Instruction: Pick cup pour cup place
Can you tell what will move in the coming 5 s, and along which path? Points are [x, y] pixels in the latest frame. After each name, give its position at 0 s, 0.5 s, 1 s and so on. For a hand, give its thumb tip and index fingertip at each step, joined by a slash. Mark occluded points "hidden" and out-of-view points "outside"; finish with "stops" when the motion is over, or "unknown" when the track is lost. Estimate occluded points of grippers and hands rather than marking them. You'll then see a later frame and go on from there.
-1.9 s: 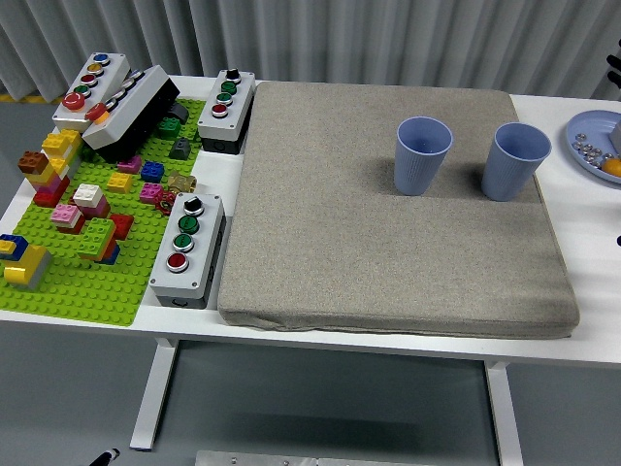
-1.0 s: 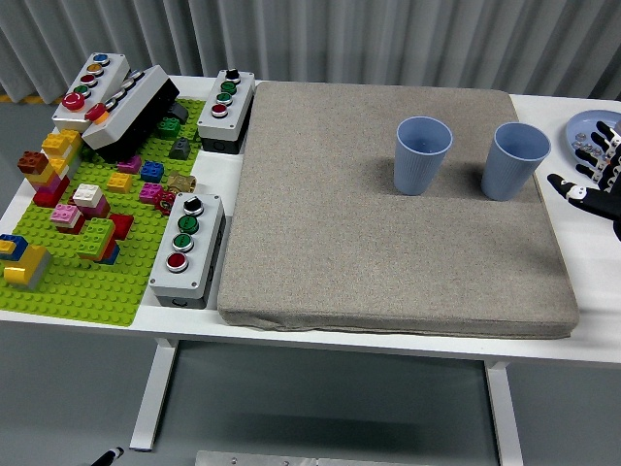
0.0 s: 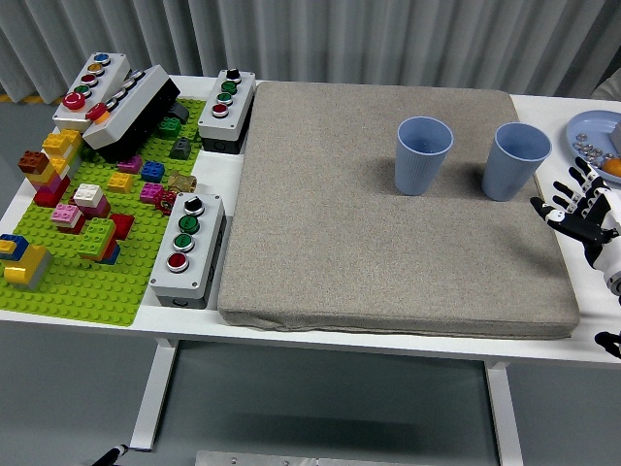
right robot hand: [533, 201]/[577, 160] [515, 192]/[557, 150] [506, 186]/[546, 143] [500, 183]/[541, 140] [500, 181]/[541, 139] [503, 177]/[543, 137] [501, 173]/[541, 134] [496, 172]/[534, 135] [494, 169]/[532, 134] [492, 165]/[529, 131] [491, 163]/[528, 129]
left robot hand: [125, 448]/[122, 464] [125, 446]/[124, 464] [124, 446]/[124, 464] [125, 444]/[126, 464] [126, 442]/[127, 463] [126, 440]/[128, 462] [127, 439]/[129, 459] [127, 438]/[129, 459] [128, 437]/[130, 458] stops

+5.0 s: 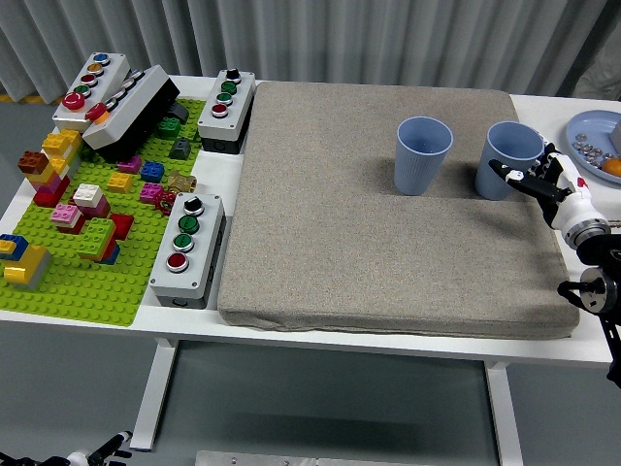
blue plastic cup: [507, 160] [507, 160] [507, 160] [505, 158] [506, 159] [505, 161] [505, 150] [493, 114] [485, 111] [481, 107] [475, 104]
right robot hand: [491, 163]/[528, 129] [487, 165]/[523, 132] [484, 166]/[520, 133] [481, 156]/[519, 125] [485, 153]/[524, 121] [483, 160]/[520, 131] [481, 152]/[519, 119] [467, 128]/[511, 83] [460, 133]/[501, 79] [457, 132]/[486, 72] [452, 133]/[470, 69]

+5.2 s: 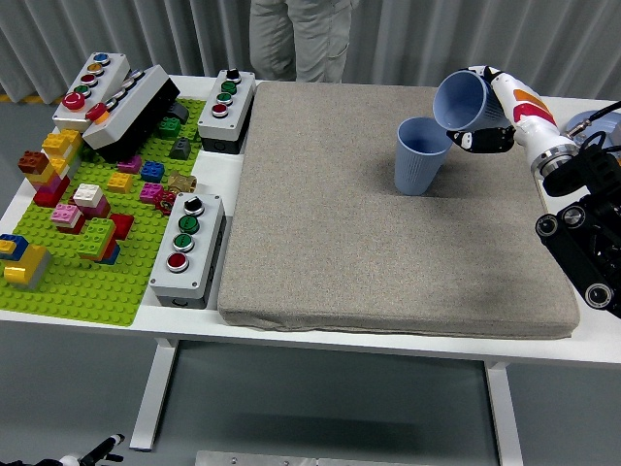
right robot hand: [449, 134]/[463, 69] [452, 139]/[459, 75] [452, 140]/[456, 77] [453, 139]/[456, 75] [452, 137]/[453, 73] [450, 138]/[448, 73] [448, 138]/[445, 74] [450, 138]/[445, 74] [454, 135]/[447, 71] stops

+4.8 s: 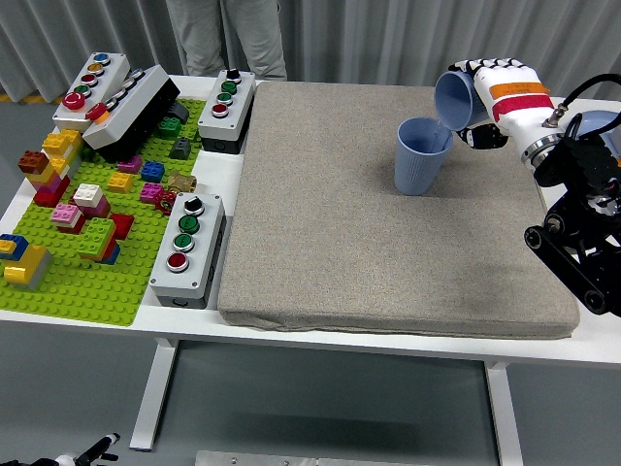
blue plastic cup: [470, 100] [470, 102] [469, 105] [477, 91] [495, 87] [518, 102] [514, 142] [504, 161] [501, 163] stops
right robot hand: [457, 133]/[449, 68] [457, 135]/[450, 71] [456, 138]/[450, 73] [458, 122]/[463, 56] [469, 107]/[506, 53] [494, 100]/[540, 75] [489, 142]/[532, 115] [479, 160]/[519, 132] [475, 163]/[515, 133] stops

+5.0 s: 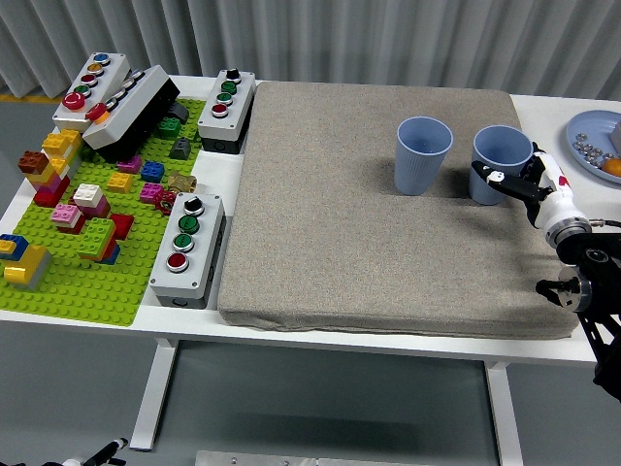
right robot hand: [474, 164]/[514, 133] [472, 167]/[513, 135] [470, 172]/[511, 139] [472, 175]/[513, 142] [480, 179]/[519, 146] [483, 182]/[523, 149] [490, 187]/[528, 153] [512, 196]/[545, 160] [533, 162]/[570, 118] [571, 57]/[610, 24] [587, 14]/[612, 1]

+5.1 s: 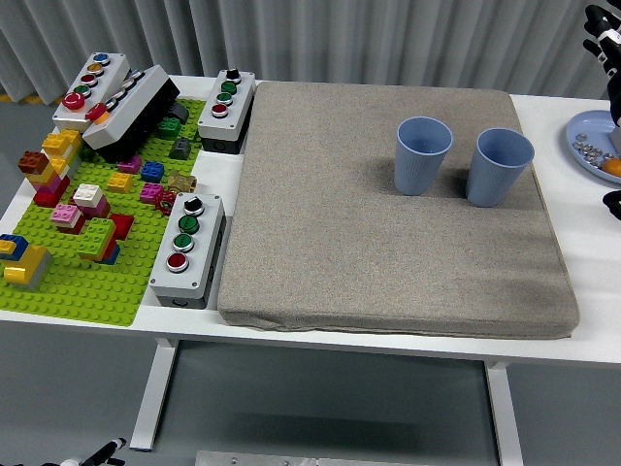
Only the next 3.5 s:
right robot hand: [589, 10]/[610, 0] [615, 12]/[597, 4] [617, 8]/[589, 11] [619, 9]/[592, 9] stops

